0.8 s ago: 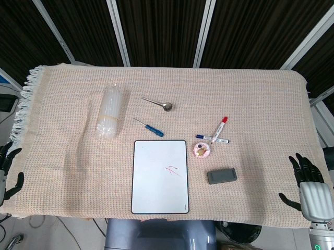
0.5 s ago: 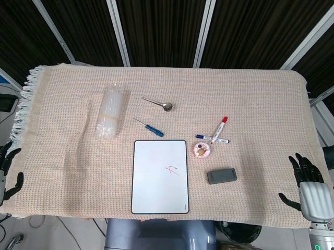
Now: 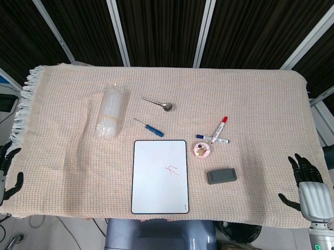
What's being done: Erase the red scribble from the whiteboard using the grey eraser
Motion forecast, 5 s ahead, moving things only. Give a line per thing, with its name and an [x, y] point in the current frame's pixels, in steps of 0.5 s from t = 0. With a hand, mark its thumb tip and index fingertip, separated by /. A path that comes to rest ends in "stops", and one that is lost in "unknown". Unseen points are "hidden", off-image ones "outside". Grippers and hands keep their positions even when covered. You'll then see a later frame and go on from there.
grey eraser: [222, 176] [222, 176] [222, 176] [222, 176] [222, 176] [222, 176] [222, 176] [220, 176] [209, 172] [186, 172] [170, 168]
right robot hand: [279, 194]/[289, 157] [269, 198]/[270, 159] [253, 191]/[247, 155] [240, 187]/[232, 159] [231, 185]/[222, 162] [224, 185]/[216, 165] [221, 184]/[213, 167] [218, 183]/[212, 169] [207, 180]/[201, 166] [184, 179]/[177, 165] [166, 175]/[161, 161]

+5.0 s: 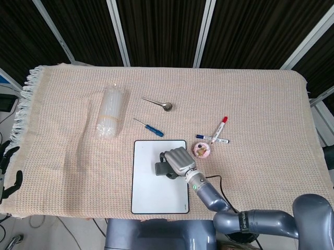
grey eraser: [170, 168] [171, 162] [172, 174] [173, 172] [177, 168] [191, 158] [218, 158] [230, 172] stops
right robot hand: [166, 175]/[161, 161] [167, 169]/[162, 156] [169, 181]/[163, 168] [171, 180]/[165, 166] [174, 176]/[169, 162] [187, 165]/[184, 151] [213, 165]/[211, 150] [225, 179]/[223, 164] [236, 178]/[226, 149] [253, 179]/[248, 141] [270, 190]/[272, 152]

